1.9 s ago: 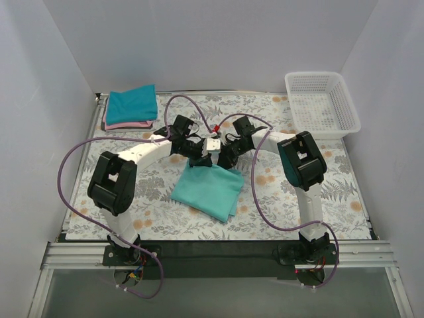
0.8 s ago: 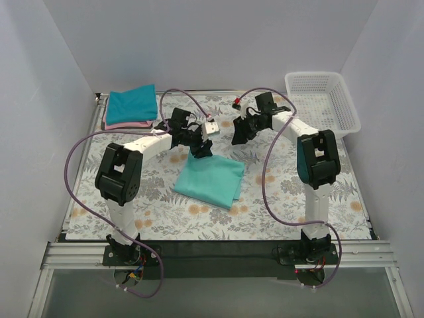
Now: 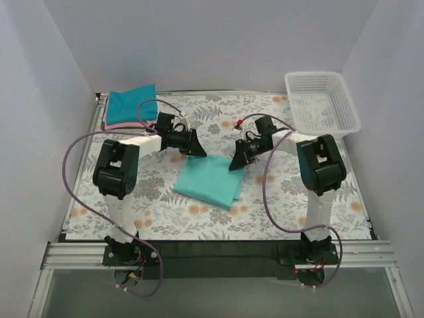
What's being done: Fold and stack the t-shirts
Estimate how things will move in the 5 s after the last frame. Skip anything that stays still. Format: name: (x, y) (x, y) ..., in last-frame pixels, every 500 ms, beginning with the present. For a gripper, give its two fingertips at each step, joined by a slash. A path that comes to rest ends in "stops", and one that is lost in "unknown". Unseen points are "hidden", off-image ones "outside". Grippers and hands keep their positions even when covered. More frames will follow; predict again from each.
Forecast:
folded mint-green t-shirt: (209, 178) (208, 168) (208, 168) (209, 166) (213, 164) (214, 164) stops
robot's left gripper: (205, 155)/(207, 155) (199, 140)/(202, 138) (194, 157)/(196, 154) (192, 177)/(194, 173) (190, 162)/(192, 159) (197, 181)/(199, 178) (172, 149)/(178, 146) (121, 153)/(133, 138) (118, 161)/(131, 145) (130, 171)/(143, 155) (165, 176)/(177, 163)
robot's right gripper: (229, 168)/(230, 168) (234, 144)/(236, 143) (213, 175)/(215, 172) (224, 184)/(227, 183) (238, 168)/(240, 167) (240, 186)/(242, 185) (232, 161)/(240, 153) (187, 159)/(196, 148) (183, 160)/(192, 150) (187, 154)/(188, 153) (193, 152)/(193, 152)

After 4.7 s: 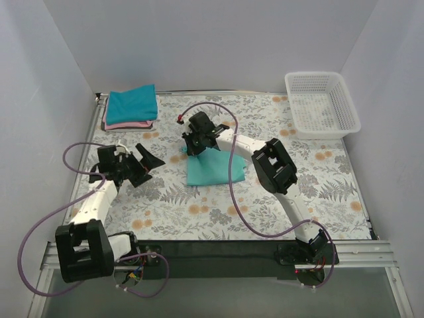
folded mint-green t-shirt: (215, 164) (218, 163) (220, 161) (217, 157) (205, 145) (193, 133) (180, 111) (168, 96) (158, 92) (154, 86) (145, 91)
robot's left gripper: (151, 176)/(164, 162) (179, 175)/(190, 163) (196, 166)/(206, 153) (200, 160)/(204, 153) (188, 153)/(189, 152) (176, 125)/(178, 125) (164, 98)/(166, 98) (158, 87)/(160, 87) (151, 82)/(153, 82) (149, 75)/(151, 75) (131, 76)/(133, 75)
robot's right gripper: (189, 153)/(190, 152) (194, 154)/(195, 154) (193, 148)/(194, 148) (197, 143)/(198, 144) (207, 125)/(221, 128) (230, 124)/(247, 125) (235, 129)/(251, 130) stops

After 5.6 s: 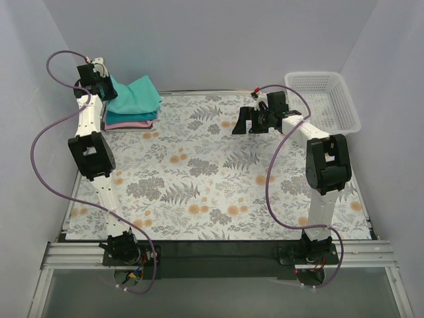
robot's left gripper: (115, 94)/(117, 94) (111, 100)/(114, 100) (99, 96)/(115, 95) (122, 87)/(130, 88) (150, 95)/(161, 99) (154, 104)/(160, 107) (155, 107)/(156, 108) (151, 102)/(152, 103) (147, 110)/(152, 113) (141, 107)/(159, 109) (142, 149)/(162, 149)
robot's right gripper: (233, 132)/(249, 131) (233, 134)/(249, 133) (233, 136)/(249, 135) (234, 137)/(249, 135) (234, 137)/(249, 135) (234, 137)/(249, 135) (234, 137)/(249, 135) (234, 137)/(249, 135) (234, 137)/(249, 135) (245, 130)/(262, 121) (271, 158)/(292, 149)

